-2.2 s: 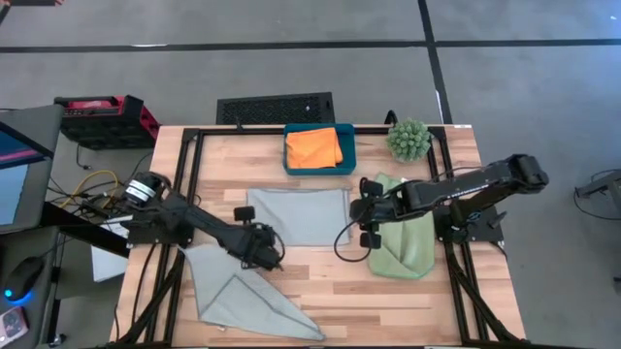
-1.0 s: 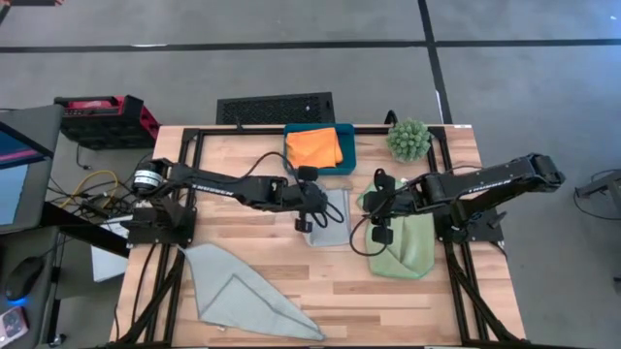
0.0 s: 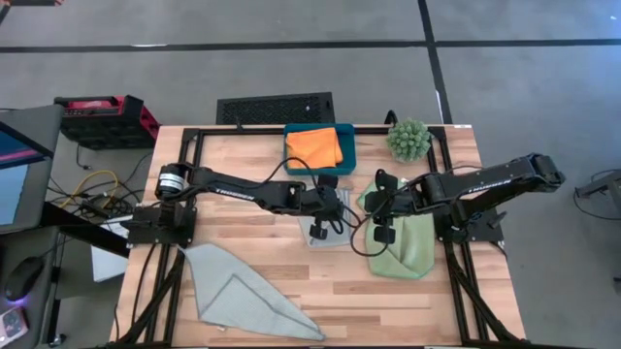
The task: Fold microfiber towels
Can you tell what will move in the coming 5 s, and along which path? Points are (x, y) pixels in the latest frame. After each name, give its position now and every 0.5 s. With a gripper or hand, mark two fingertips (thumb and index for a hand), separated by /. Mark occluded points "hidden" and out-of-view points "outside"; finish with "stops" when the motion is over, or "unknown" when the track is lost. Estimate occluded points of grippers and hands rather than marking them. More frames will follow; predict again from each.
robot's left gripper: (341, 207)/(341, 208) (343, 211)/(341, 221) (317, 219)/(314, 229) (304, 235)/(302, 245) (304, 235)/(302, 246) (304, 235)/(302, 246) (304, 235)/(302, 246) (304, 237)/(302, 247) (311, 234)/(309, 244) (314, 236)/(313, 246) (315, 234)/(315, 244)
robot's right gripper: (366, 216)/(367, 207) (366, 215)/(367, 207) (366, 222)/(365, 213) (350, 239)/(348, 230) (344, 241)/(342, 233) (344, 242)/(340, 229) (344, 241)/(341, 228) (343, 233)/(342, 232) (340, 222)/(340, 221) stops

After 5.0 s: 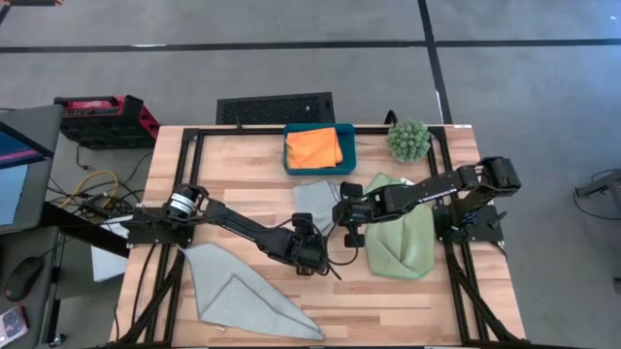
gray microfiber towel: (320, 210) (322, 208) (323, 205) (324, 194) (322, 175) (320, 157) (319, 150) (319, 142) (321, 136) (328, 130) (336, 128)
hand on the right: outside outside outside outside outside outside outside (375, 346)/(379, 329) (379, 347)/(385, 331) (387, 347)/(390, 331) (397, 345)/(400, 327)
robot's left gripper: (315, 234)/(315, 244) (310, 232)/(311, 241) (306, 224)/(306, 225) (304, 189)/(304, 189) (296, 156)/(296, 156) (293, 131)/(293, 131) (290, 123)/(290, 124) (293, 112)/(293, 112) (298, 115)/(298, 115) (303, 122)/(304, 122) (328, 134)/(328, 134)
robot's right gripper: (338, 218)/(338, 217) (338, 218)/(338, 217) (339, 215)/(339, 214) (345, 186)/(346, 186) (343, 152)/(343, 151) (341, 132)/(341, 131) (335, 123)/(335, 122) (338, 117)/(339, 117) (341, 116)/(341, 115) (345, 109)/(346, 108) (350, 97)/(350, 97)

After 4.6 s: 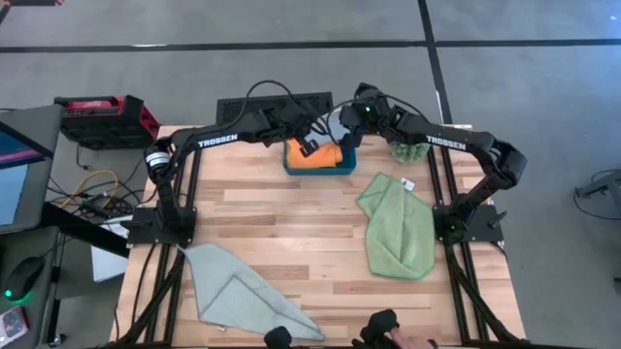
gray microfiber towel: (329, 129) (338, 128) (346, 129) (351, 132) (349, 137) (341, 142) (333, 147) stops
hand on the right: (388, 347)/(391, 331) (400, 344)/(403, 326) (415, 341)/(421, 325) (422, 335)/(431, 320) (415, 334)/(421, 319) (398, 336)/(397, 318) (382, 338)/(374, 318) (373, 338)/(364, 318) (367, 338)/(356, 317) (381, 336)/(377, 316) (396, 334)/(399, 315)
robot's left gripper: (305, 125)/(305, 125) (331, 134)/(331, 134) (356, 140)/(356, 140) (367, 137)/(367, 138) (358, 145)/(358, 145) (330, 152)/(330, 152) (307, 157)/(307, 157) (299, 160)/(299, 161) (296, 162)/(299, 164) (294, 159)/(301, 165) (326, 163)/(328, 171)
robot's right gripper: (345, 107)/(346, 107) (351, 96)/(351, 96) (366, 96)/(366, 96) (372, 90)/(372, 90) (369, 96)/(369, 96) (352, 112)/(352, 112) (336, 122)/(336, 121) (329, 127)/(329, 127) (326, 128)/(325, 123) (325, 131)/(323, 120) (347, 109)/(349, 95)

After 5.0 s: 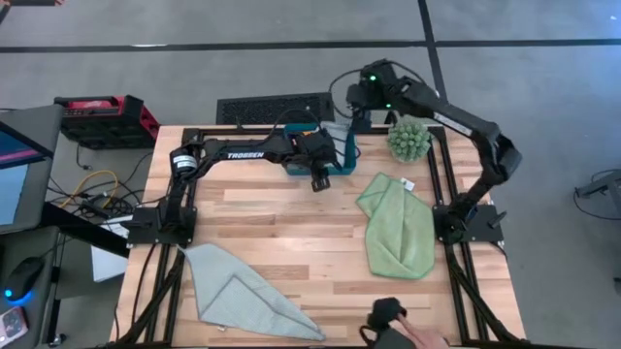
robot's left gripper: (326, 163)/(328, 171) (332, 155)/(333, 163) (321, 151)/(324, 158) (308, 138)/(312, 144) (295, 126)/(300, 133) (272, 160)/(277, 167) (252, 237)/(255, 246) (241, 275)/(241, 285) stops
robot's right gripper: (347, 109)/(349, 95) (350, 110)/(353, 96) (349, 111)/(353, 96) (349, 111)/(353, 96) (350, 113)/(354, 99) (365, 151)/(365, 136) (354, 215)/(349, 200) (349, 252)/(343, 237) (341, 255)/(335, 240) stops

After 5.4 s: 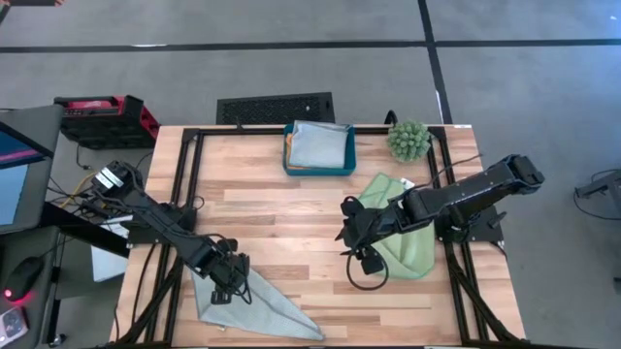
gray microfiber towel: (243, 299) (244, 299) (246, 299) (252, 296) (260, 292) (261, 289) (261, 286) (260, 283) (258, 276) (254, 269) (254, 269)
robot's left gripper: (236, 274)/(235, 284) (235, 277)/(235, 280) (238, 282)/(238, 282) (249, 261)/(249, 261) (256, 245)/(256, 245) (254, 239)/(254, 239) (255, 233)/(255, 233) (256, 227)/(256, 227) (256, 220)/(256, 220) (247, 208)/(247, 208) (247, 209)/(247, 209)
robot's right gripper: (341, 255)/(336, 240) (342, 255)/(336, 240) (342, 255)/(336, 240) (317, 258)/(312, 242) (273, 254)/(270, 238) (268, 252)/(265, 236) (270, 253)/(267, 237) (284, 256)/(281, 241) (297, 262)/(293, 248) (311, 269)/(307, 256) (311, 266)/(311, 265)

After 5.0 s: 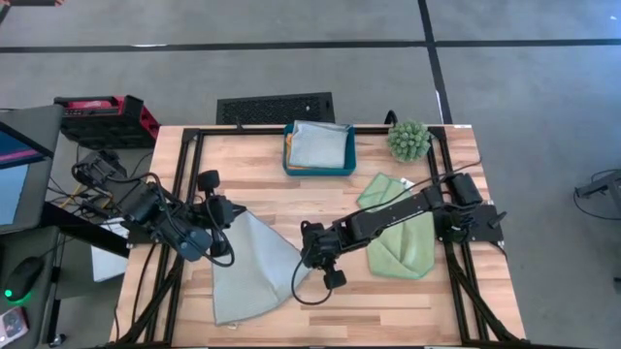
gray microfiber towel: (254, 269) (265, 255) (293, 209) (308, 192) (314, 195) (314, 226) (315, 246) (315, 238) (316, 231) (316, 225) (316, 224)
robot's left gripper: (247, 209)/(247, 209) (239, 207)/(239, 207) (242, 173)/(242, 173) (247, 137)/(247, 137) (262, 198)/(262, 198) (256, 260)/(256, 260) (261, 304)/(261, 304) (262, 262)/(262, 262) (259, 225)/(259, 225) (263, 210)/(263, 210) (261, 205)/(262, 207)
robot's right gripper: (311, 266)/(311, 265) (321, 242)/(320, 241) (344, 178)/(344, 177) (364, 140)/(364, 139) (365, 191)/(365, 191) (365, 257)/(365, 257) (365, 290)/(365, 289) (361, 252)/(360, 252) (361, 215)/(361, 214) (361, 196)/(361, 196) (357, 201)/(357, 196)

